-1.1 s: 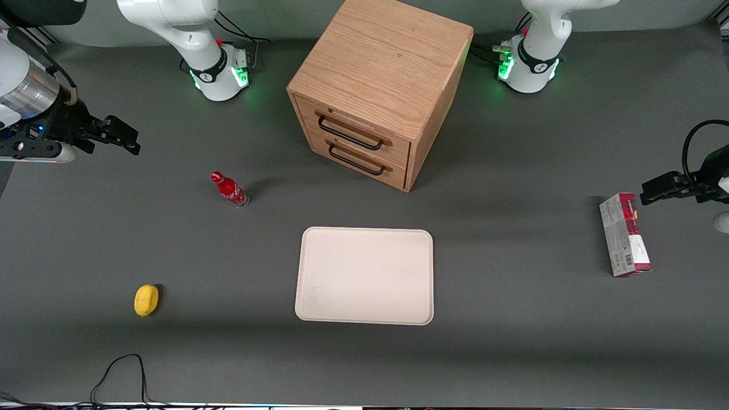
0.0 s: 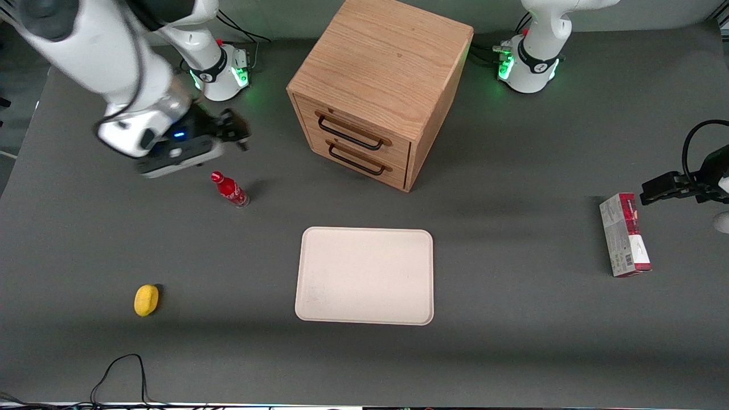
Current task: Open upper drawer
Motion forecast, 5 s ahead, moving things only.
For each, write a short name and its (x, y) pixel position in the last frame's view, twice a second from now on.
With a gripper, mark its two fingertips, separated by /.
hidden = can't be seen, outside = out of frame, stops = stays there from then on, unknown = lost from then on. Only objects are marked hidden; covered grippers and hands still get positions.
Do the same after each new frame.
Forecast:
wooden upper drawer with black handle: (372, 91) (372, 91) (372, 91) (372, 91) (372, 91) (360, 114) (337, 157) (331, 168) (329, 173) stops
gripper: (201, 161)/(242, 148) (284, 136)/(316, 108) (307, 159)/(326, 126) (326, 167)/(343, 135) (338, 171)/(354, 139) (324, 201)/(341, 169) (285, 250)/(305, 218) (275, 262)/(296, 229) (185, 265)/(222, 233) (109, 182)/(152, 172) (96, 155)/(137, 152)

